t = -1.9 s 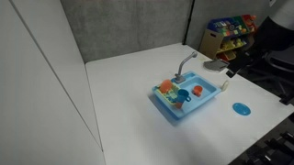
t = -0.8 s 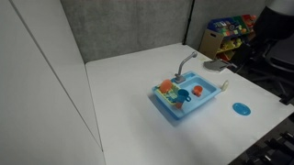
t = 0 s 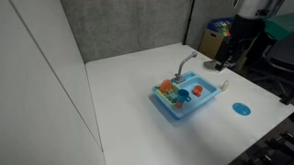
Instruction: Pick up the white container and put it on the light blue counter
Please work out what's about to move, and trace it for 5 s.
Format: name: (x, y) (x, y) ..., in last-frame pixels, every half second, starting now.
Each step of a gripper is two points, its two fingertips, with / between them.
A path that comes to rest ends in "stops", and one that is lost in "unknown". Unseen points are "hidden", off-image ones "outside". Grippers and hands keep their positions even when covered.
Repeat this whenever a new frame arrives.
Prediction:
gripper: (234, 62)/(219, 69) (225, 68)/(210, 73) (220, 75)/(204, 80) (220, 76)/(206, 83) (220, 77)/(206, 84) (215, 78)/(202, 85) (217, 78)/(203, 83) (226, 74)/(211, 77) (235, 74)/(220, 75) (242, 75)/(227, 75) (241, 78)/(226, 76)

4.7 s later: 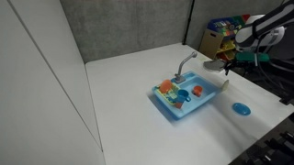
small white bottle: (225, 86) (225, 86) (225, 86) (225, 86) (225, 86) (225, 86) (225, 86) (226, 85) (226, 83) (226, 80) (226, 79)
gripper: (242, 77)/(227, 75) (242, 79)/(227, 76) (243, 80)/(228, 76) (242, 80)/(227, 76) (239, 79)/(225, 75) (234, 83)/(221, 78) (235, 85)/(223, 80) (230, 87)/(224, 85) (229, 85)/(224, 84) (228, 81)/(224, 79) (227, 80)/(222, 79)

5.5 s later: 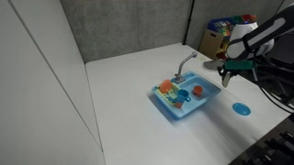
small white bottle: (226, 80) (227, 80) (224, 79) (220, 78) (216, 78) (210, 82) (206, 86) (204, 89) (203, 89) (202, 90) (201, 91)
gripper: (228, 80)/(223, 80) (229, 80)/(224, 80) (226, 77)/(221, 77) (221, 74)/(216, 74) (216, 77)/(212, 78) (209, 81)/(205, 82) (205, 85)/(201, 85) (203, 88)/(199, 88) stops

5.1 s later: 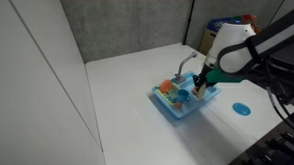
small white bottle: (201, 92) (198, 93) (196, 94) (194, 95) stops
gripper: (203, 91)/(197, 90) (200, 92)/(195, 91) (197, 92)/(192, 92) (195, 94)/(190, 94) (195, 95)/(190, 95) (199, 95)/(186, 94) (200, 92)/(184, 90) (204, 85)/(188, 84) (217, 75)/(201, 74) (241, 63)/(222, 64) (259, 52)/(240, 57)

